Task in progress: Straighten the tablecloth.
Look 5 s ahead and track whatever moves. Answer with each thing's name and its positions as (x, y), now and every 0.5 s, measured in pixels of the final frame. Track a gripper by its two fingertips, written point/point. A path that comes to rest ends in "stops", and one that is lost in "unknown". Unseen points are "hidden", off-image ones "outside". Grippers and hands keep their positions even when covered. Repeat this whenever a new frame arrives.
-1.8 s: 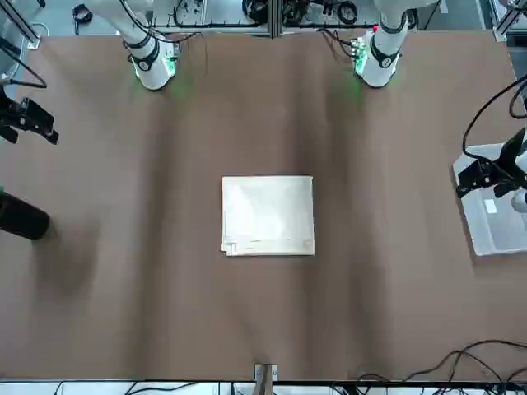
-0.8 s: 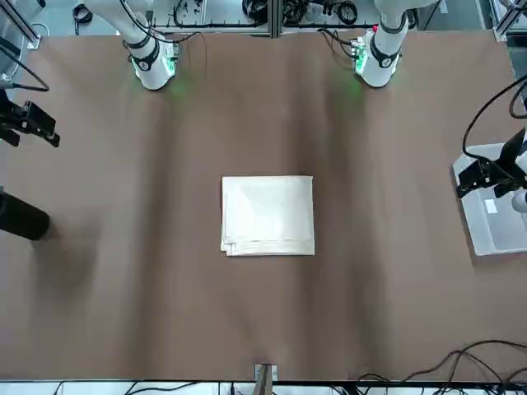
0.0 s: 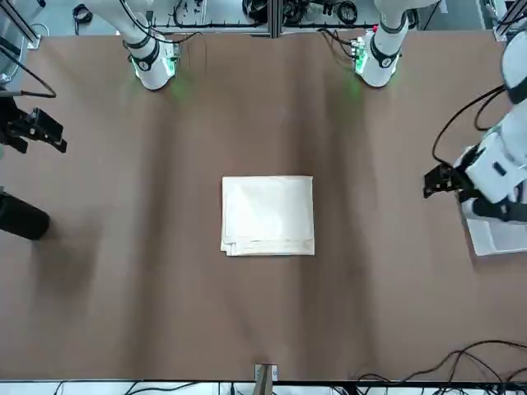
left gripper: (65, 151)/(25, 151) (88, 172)/(54, 175) (118, 206)/(100, 208) (149, 252)/(134, 254) (188, 261)/(177, 265) (219, 249)/(209, 258) (229, 245)/(222, 255) (233, 245)/(228, 254) stops
right gripper: (426, 197)/(461, 201) (418, 197)/(453, 202) (416, 198)/(451, 203) (397, 202)/(426, 209) (365, 207)/(387, 217) (338, 208)/(354, 222) (324, 213)/(335, 229) (314, 216)/(322, 233) (308, 219)/(315, 235) (305, 223)/(312, 236) (302, 226)/(308, 237)

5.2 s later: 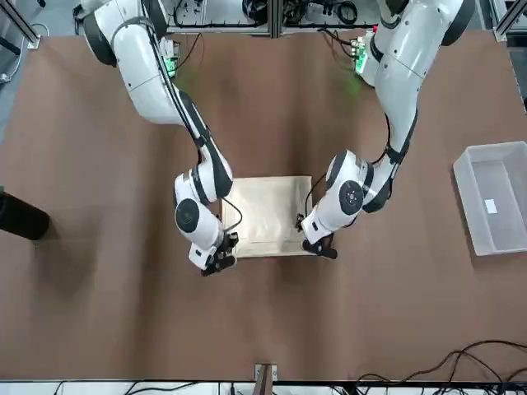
white folded tablecloth: (268, 216) (268, 216) (268, 216) (267, 215) (267, 210) (267, 209) (266, 206) (265, 198) (265, 185) (266, 177) (266, 175)
right gripper: (301, 227)/(307, 238) (301, 230)/(305, 237) (300, 232)/(303, 236) (297, 226)/(300, 230) (288, 210)/(292, 213) (277, 192)/(280, 195) (263, 168)/(266, 171) (259, 149)/(262, 152) (257, 136)/(263, 140) (255, 125)/(263, 130) (254, 118)/(263, 124)

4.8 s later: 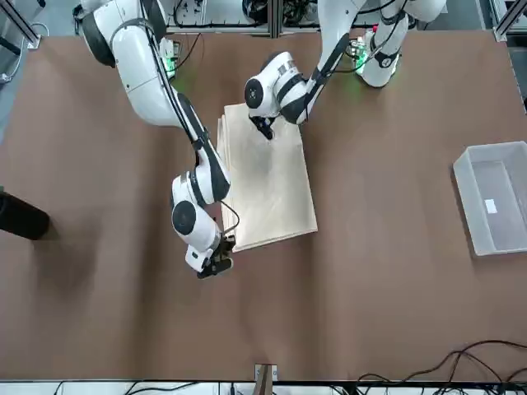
left gripper: (232, 248)/(228, 254) (232, 248)/(228, 254) (232, 248)/(227, 255) (221, 249)/(211, 258) (212, 246)/(199, 257) (205, 235)/(189, 249) (207, 218)/(189, 234) (218, 201)/(204, 216) (228, 187)/(217, 202) (230, 182)/(220, 197) (231, 178)/(221, 193)
right gripper: (254, 118)/(263, 124) (254, 118)/(263, 124) (273, 151)/(291, 155) (319, 165)/(347, 171) (368, 180)/(401, 184) (405, 190)/(441, 189) (425, 188)/(464, 185) (437, 165)/(477, 166) (442, 161)/(480, 165) (445, 163)/(483, 167) (449, 165)/(487, 170)

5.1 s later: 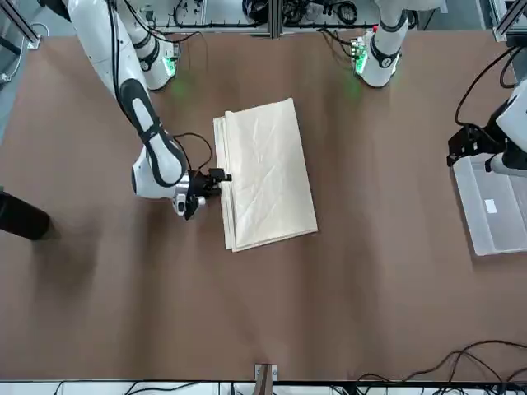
white folded tablecloth: (265, 175) (265, 175) (265, 175) (265, 175) (265, 175) (266, 175) (260, 180) (250, 189) (237, 201) (229, 204) (217, 208)
left gripper: (231, 178)/(221, 192) (234, 177)/(224, 191) (237, 179)/(226, 193) (238, 179)/(226, 193) (239, 179)/(226, 193) (239, 182)/(232, 186) (232, 189)/(227, 191) (220, 197)/(216, 199) (208, 203)/(204, 205) (200, 206)/(196, 208) (188, 210)/(184, 212)

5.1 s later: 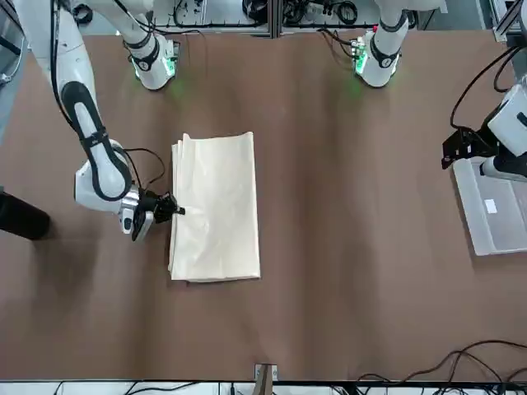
white folded tablecloth: (215, 209) (211, 210) (208, 211) (204, 211) stops
left gripper: (185, 211)/(181, 212) (182, 210)/(178, 212) (178, 210)/(174, 212) (175, 210)/(170, 212) (172, 208)/(166, 216) (170, 207)/(161, 220) (170, 206)/(159, 223) (176, 207)/(166, 222) (176, 209)/(166, 224) (174, 214)/(163, 227) (175, 215)/(164, 227)

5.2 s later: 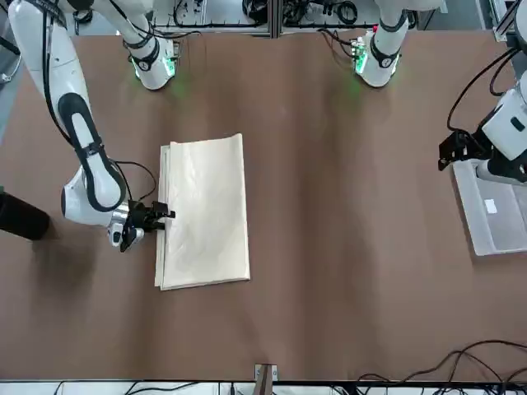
white folded tablecloth: (203, 212) (203, 212) (203, 212) (203, 212) (203, 212) (203, 212) (204, 211) (206, 211) (214, 210) (221, 210) (221, 210)
left gripper: (175, 215)/(165, 226) (175, 217)/(167, 225) (175, 220)/(169, 224) (178, 218)/(174, 219) (188, 208)/(184, 210) (198, 199)/(194, 201) (220, 186)/(216, 189) (250, 173)/(246, 175) (271, 173)/(267, 175) (286, 179)/(282, 182) (288, 181)/(285, 184)

